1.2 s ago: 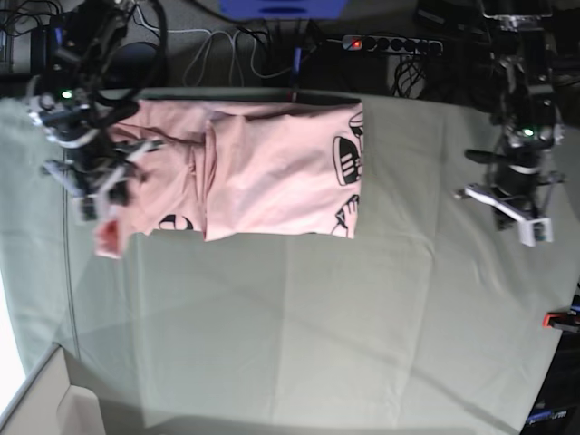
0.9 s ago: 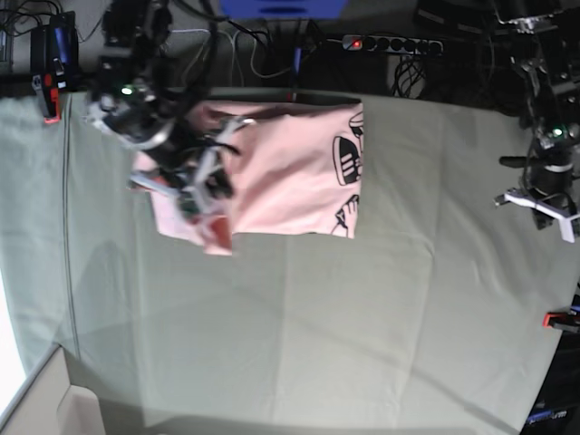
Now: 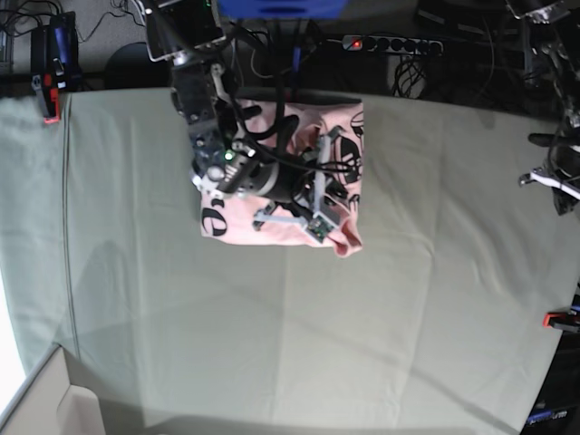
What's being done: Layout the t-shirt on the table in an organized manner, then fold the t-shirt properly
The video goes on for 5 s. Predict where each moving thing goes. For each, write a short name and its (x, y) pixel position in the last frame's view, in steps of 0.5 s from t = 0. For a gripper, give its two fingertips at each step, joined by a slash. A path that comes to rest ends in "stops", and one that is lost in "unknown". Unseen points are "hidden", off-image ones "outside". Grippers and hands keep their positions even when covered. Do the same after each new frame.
pink t-shirt: (282, 174) (283, 174) (284, 174) (284, 174) (284, 174) (268, 181) (227, 198) (210, 208) (210, 214) stops
robot's left gripper: (559, 209)/(559, 209) (558, 210)/(558, 210) (488, 203)/(461, 207) (388, 179)/(343, 182) (348, 167)/(328, 169) (329, 192)/(323, 190) (260, 246)/(257, 240) (220, 260)/(219, 253) (226, 269)/(223, 248) (234, 350)/(213, 324) (420, 282)/(419, 282)
robot's right gripper: (337, 193)/(334, 196) (357, 194)/(332, 222) (273, 177)/(245, 200) (192, 184)/(161, 198) (175, 185)/(144, 197) (152, 186)/(121, 196) (100, 198)/(69, 204) (66, 183)/(36, 186) (68, 186)/(38, 189) (69, 180)/(39, 183) (37, 101)/(36, 101)

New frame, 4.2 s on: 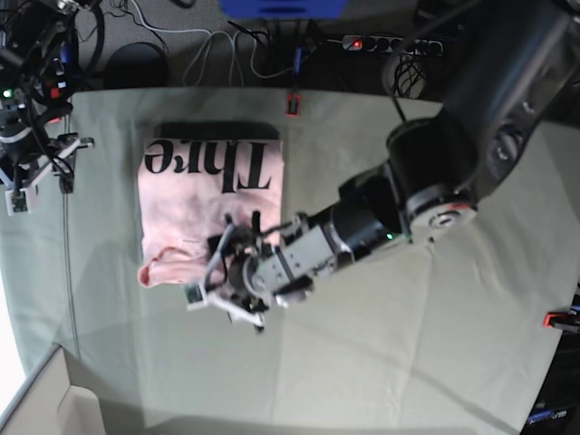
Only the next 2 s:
robot's left gripper: (226, 293)/(217, 262) (305, 346)/(279, 329) (509, 196)/(508, 196) (432, 33)/(432, 33) (371, 18)/(370, 18)
robot's right gripper: (68, 186)/(38, 188) (63, 152)/(49, 153) (44, 64)/(43, 64) outside outside

